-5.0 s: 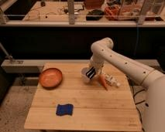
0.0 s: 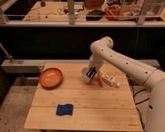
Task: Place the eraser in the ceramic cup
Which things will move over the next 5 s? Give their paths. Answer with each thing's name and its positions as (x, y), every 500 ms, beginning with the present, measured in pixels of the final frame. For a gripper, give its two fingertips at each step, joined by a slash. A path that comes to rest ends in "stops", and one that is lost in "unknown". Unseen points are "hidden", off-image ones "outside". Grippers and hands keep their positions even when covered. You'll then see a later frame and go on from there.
black and white striped eraser: (93, 71) (93, 71) (93, 71) (93, 71) (93, 71) (93, 71) (93, 71) (93, 70) (93, 68) (93, 68) (95, 68)
robot's right gripper: (93, 71)/(90, 70) (93, 71)/(90, 70) (93, 71)/(90, 70) (93, 71)/(90, 70) (93, 71)/(90, 70) (93, 71)/(90, 70) (93, 71)/(90, 70) (92, 70)/(91, 70) (92, 68)/(91, 68) stops

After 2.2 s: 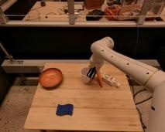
black and white striped eraser: (93, 71) (93, 71) (93, 71) (93, 69) (93, 68) (94, 68) (95, 68) (95, 68) (95, 66) (94, 63) (93, 61)
orange toy carrot: (100, 78) (100, 78) (100, 78) (100, 78) (99, 78) (100, 77) (100, 78) (100, 80) (101, 81) (100, 82) (97, 80)
robot's right gripper: (93, 71)/(90, 70) (93, 71)/(90, 70) (93, 71)/(90, 70) (93, 69)/(92, 69) (92, 68)/(91, 68) (93, 67)/(92, 67) (92, 68)/(92, 67) (93, 69)/(92, 68) (93, 67)/(92, 66) (92, 64)/(92, 63) (90, 62)/(89, 61)

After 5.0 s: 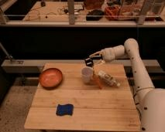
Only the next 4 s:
black and white striped eraser: (93, 61) (89, 62) (88, 64) (88, 67) (88, 67) (87, 66) (87, 66) (85, 71) (80, 80)
robot's right gripper: (90, 62)/(89, 61) (86, 64)/(85, 63) (86, 67)/(86, 66) (86, 69)/(86, 68) (85, 68)/(85, 67) (85, 70)/(83, 65) (88, 74)/(82, 60) (89, 76)/(82, 59) (88, 73)/(83, 61)

